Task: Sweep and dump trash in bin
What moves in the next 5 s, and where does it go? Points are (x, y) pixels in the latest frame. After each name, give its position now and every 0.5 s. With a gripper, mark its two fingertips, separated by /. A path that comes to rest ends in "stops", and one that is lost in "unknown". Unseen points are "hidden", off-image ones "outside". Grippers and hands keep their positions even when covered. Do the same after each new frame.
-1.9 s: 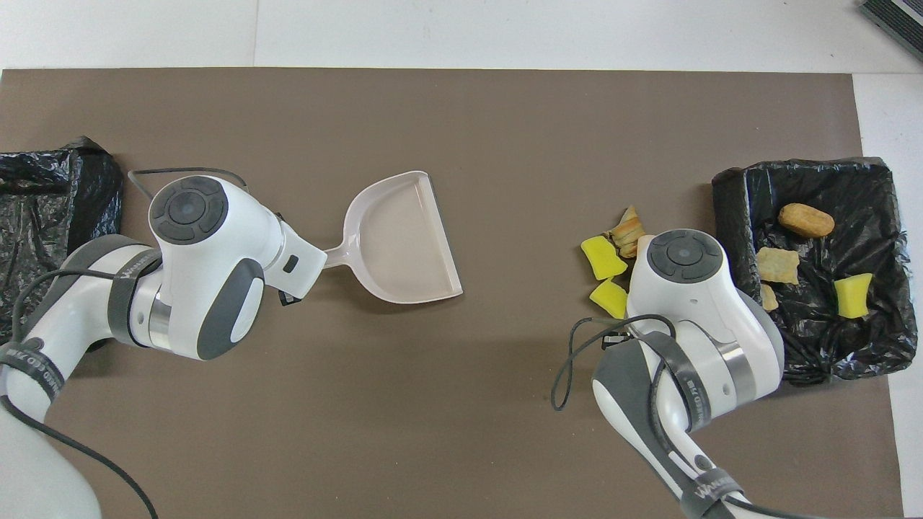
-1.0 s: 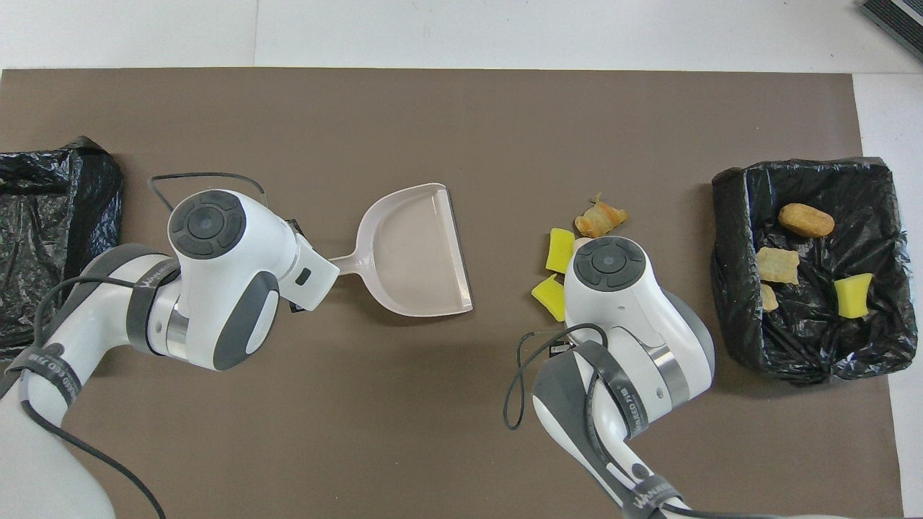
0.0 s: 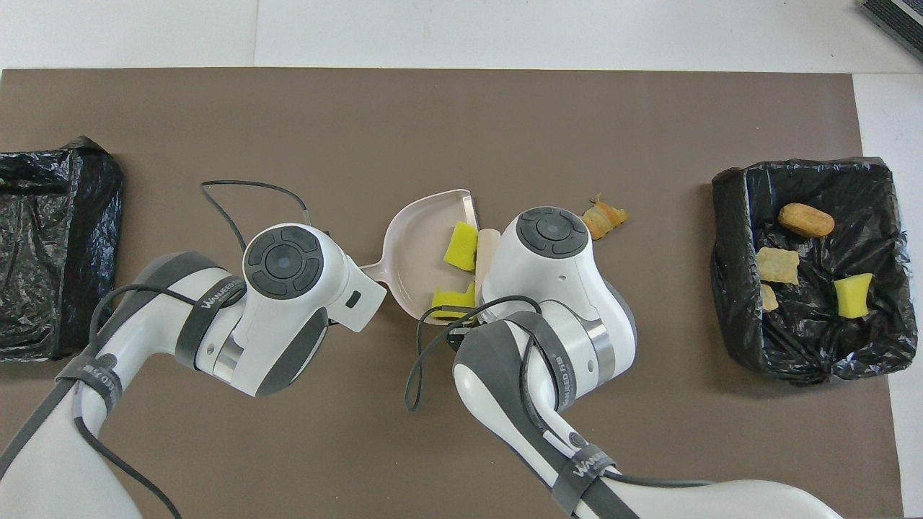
beige hand brush: (493, 316) (485, 313) (488, 288) (473, 288) (468, 302) (462, 335) (461, 353) (487, 351) (593, 320) (673, 267) (642, 254)
yellow sponge piece: (461, 245) (450, 242) (447, 239) (444, 234) (455, 259) (459, 272) (464, 271) (468, 268) (464, 266) (465, 271) (473, 286)
yellow sponge piece: (453, 303) (443, 301) (449, 297) (432, 292) (433, 286) (429, 283) (428, 281) (429, 280) (428, 278) (429, 283) (436, 297)
robot's right gripper: (492, 361)/(477, 359) (494, 363)/(478, 362) (499, 356)/(482, 355) (473, 347)/(456, 346) (485, 375)/(468, 375) (490, 412)/(474, 412) (512, 444)/(495, 445) (532, 462)/(515, 464) (661, 379)/(643, 379) (715, 313)/(697, 316) (674, 284)/(658, 287)

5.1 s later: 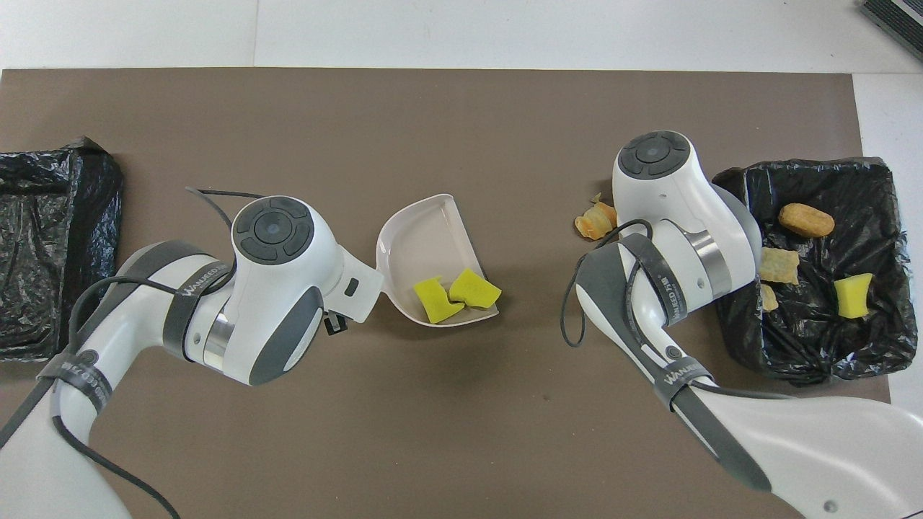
beige dustpan: (418, 262) (420, 265) (424, 263) (428, 251) (424, 248) (405, 244) (383, 230) (352, 217) (247, 202) (118, 238) (29, 267)
beige hand brush: (635, 252) (564, 266) (509, 275) (499, 265) (529, 256) (557, 269) (524, 301) (479, 381) (460, 421) (466, 422) (469, 422)
yellow sponge piece: (475, 288) (477, 292) (468, 295) (459, 285) (455, 287) (436, 286) (413, 271) (379, 260) (281, 248) (170, 283) hidden
yellow sponge piece: (437, 300) (440, 303) (445, 299) (438, 277) (431, 276) (409, 272) (383, 258) (347, 247) (247, 233) (141, 258) hidden
golden croissant piece: (597, 219) (539, 247) (484, 258) (470, 248) (464, 248) (445, 247) (422, 233) (389, 222) (297, 204) (173, 242) (42, 274)
robot's left gripper: (336, 305)/(330, 287) (341, 307)/(335, 289) (351, 302)/(345, 284) (359, 291)/(353, 273) (351, 287)/(346, 269) (324, 277)/(320, 259) (280, 256)/(277, 237) (183, 233)/(180, 212) (45, 244)/(47, 222) outside outside
robot's right gripper: (660, 285)/(644, 288) (580, 303)/(565, 305) (520, 314)/(505, 315) (506, 305)/(491, 305) (527, 297)/(511, 297) (574, 311)/(557, 312) (494, 407)/(476, 407) (474, 470)/(458, 469) (471, 471)/(456, 470) (480, 469)/(452, 469) (513, 415)/(454, 409)

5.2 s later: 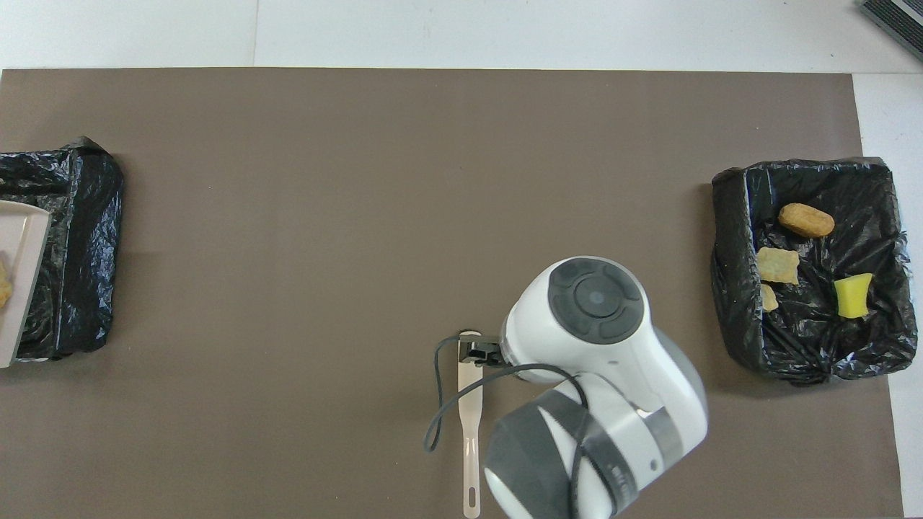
beige dustpan: (0, 277) (0, 259) hidden hidden hidden (49, 233) (141, 193) (209, 178) (328, 152) (385, 161) (462, 188)
golden croissant piece: (0, 284) (11, 271) (46, 271) (46, 271) (46, 271) hidden (46, 271) hidden hidden (46, 271) (46, 271)
robot's left gripper: outside outside outside outside outside outside (16, 252)/(3, 230) (150, 241)/(131, 227) (284, 227)/(264, 220) (392, 241)/(372, 235) (458, 260)/(439, 258)
robot's right gripper: (542, 367)/(480, 361) (664, 250)/(600, 249) (795, 235)/(720, 238) (870, 244)/(795, 248) stops

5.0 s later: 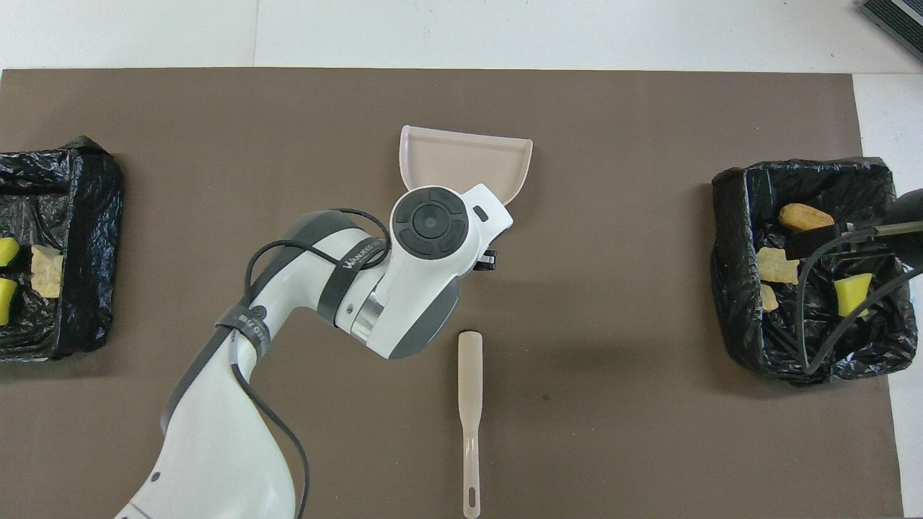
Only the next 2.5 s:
robot's left gripper: (459, 260)/(441, 258) (480, 243)/(446, 245) (420, 203)/(363, 213) (296, 175)/(236, 180) (174, 196)/(106, 192) (118, 242)/(41, 235)

